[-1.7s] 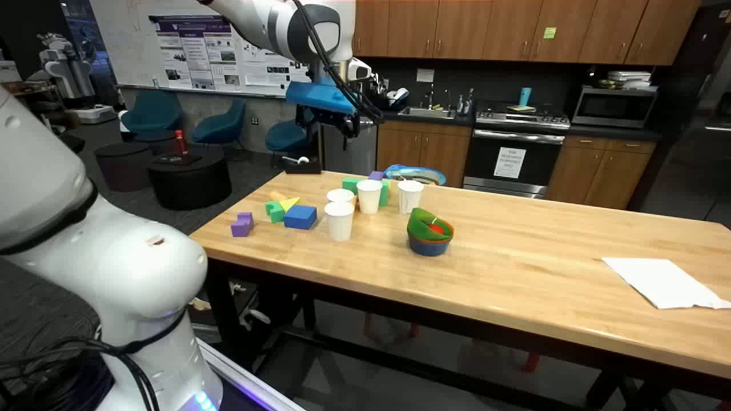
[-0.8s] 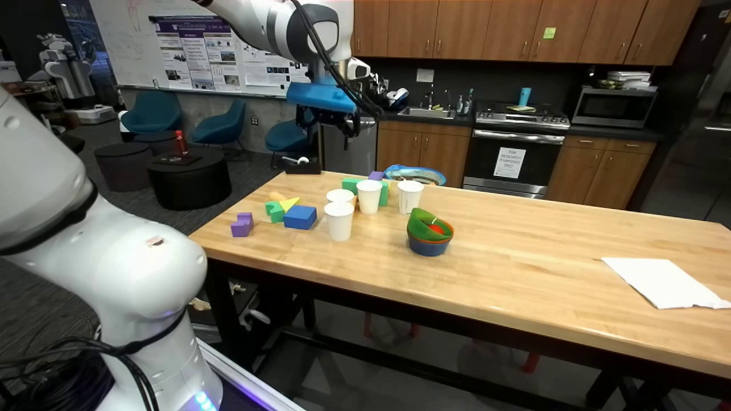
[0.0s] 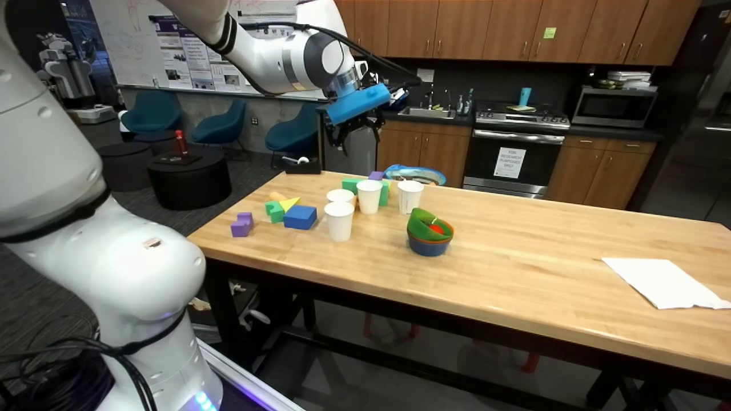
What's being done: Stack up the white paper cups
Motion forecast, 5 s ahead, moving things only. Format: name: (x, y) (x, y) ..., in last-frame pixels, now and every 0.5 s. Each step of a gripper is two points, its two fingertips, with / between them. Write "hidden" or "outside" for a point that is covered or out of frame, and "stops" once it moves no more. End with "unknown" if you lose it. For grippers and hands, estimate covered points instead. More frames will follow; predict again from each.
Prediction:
gripper: (377, 143)/(348, 156) (377, 146)/(349, 159) (371, 155)/(346, 167) (384, 162)/(362, 172) (401, 171)/(376, 180) (399, 173)/(375, 182) (392, 177)/(370, 186) (403, 181)/(381, 190) (407, 186)/(384, 192) (410, 188)/(388, 193) (411, 190)/(389, 195)

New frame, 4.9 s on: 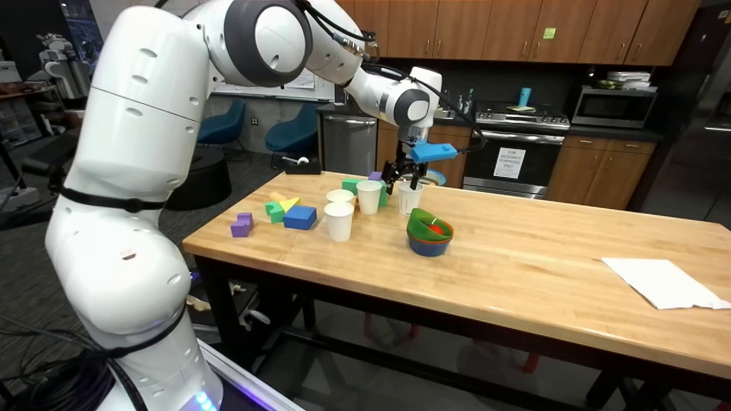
white paper cup: (410, 196) (410, 197) (410, 197) (413, 190) (417, 177) (418, 164) (412, 173) (392, 179) (368, 183) (345, 186) (338, 189)
gripper: (411, 189)/(390, 194) (409, 196)/(391, 199) (403, 199)/(397, 200) (402, 194)/(402, 194) (408, 180)/(407, 180) (408, 165)/(407, 166) (402, 174)/(402, 175) (384, 190)/(384, 191) (357, 189)/(356, 190) (339, 191)/(338, 192) (332, 192)/(331, 193)

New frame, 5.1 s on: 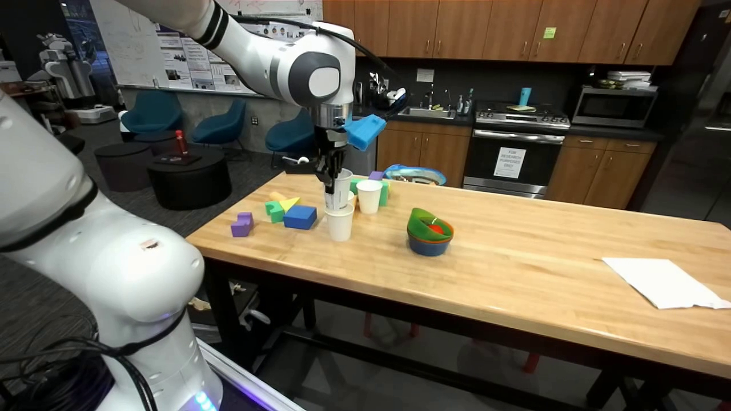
white paper cup: (337, 190) (337, 195) (337, 203) (338, 212) stops
gripper: (331, 193)/(331, 194) (330, 197)/(330, 198) (331, 198)/(331, 198) (336, 195)/(331, 202) (340, 187)/(327, 201) (337, 180)/(321, 196) (338, 176)/(320, 192) (342, 183)/(322, 198) (342, 186)/(323, 200) (343, 188)/(325, 201) (342, 194)/(325, 205)

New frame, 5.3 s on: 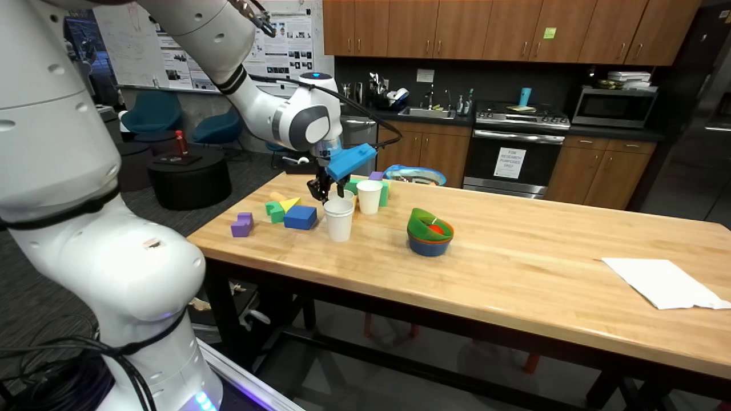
white paper cup: (340, 205) (344, 205) (344, 204) (342, 191) (340, 178) (339, 170) (342, 182) (342, 193) (342, 193) (339, 198) (340, 212)
gripper: (341, 197)/(327, 207) (335, 205)/(334, 206) (336, 205)/(335, 206) (334, 186)/(334, 187) (330, 166)/(329, 167) (328, 168)/(327, 169) (332, 180)/(332, 180) (333, 189)/(332, 190) (332, 189)/(332, 190) (332, 192)/(330, 193) (337, 190)/(324, 198)

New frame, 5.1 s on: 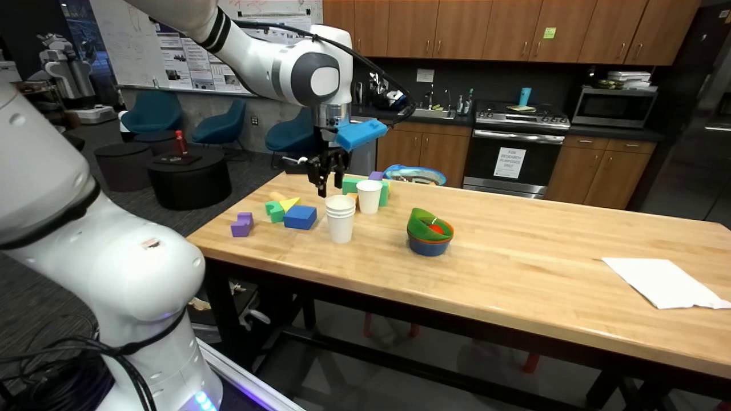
gripper: (338, 189)/(324, 197) (346, 172)/(326, 186) (350, 165)/(330, 180) (348, 165)/(329, 181) (345, 167)/(330, 183) (346, 160)/(334, 176) (353, 169)/(347, 183) (361, 171)/(357, 185) (363, 169)/(361, 183) (361, 171)/(363, 186) (363, 175)/(368, 191)

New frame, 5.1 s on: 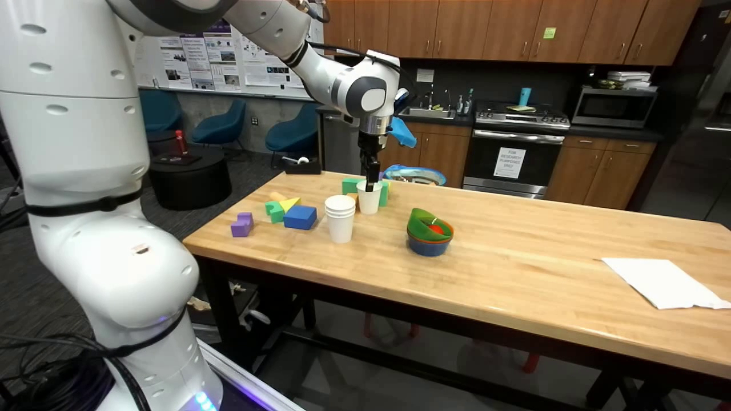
white paper cup: (369, 196) (369, 196) (369, 196) (369, 194) (367, 185) (362, 173) (348, 171) (335, 169) (329, 173) (333, 180) (336, 183)
gripper: (364, 177)/(369, 192) (366, 184)/(371, 199) (367, 191)/(369, 199) (368, 193)/(369, 193) (369, 187)/(369, 188) (365, 163)/(366, 164) (351, 151)/(352, 151) (332, 152)/(332, 153) (328, 172)/(328, 172) (334, 178)/(334, 179) (338, 182)/(339, 183)

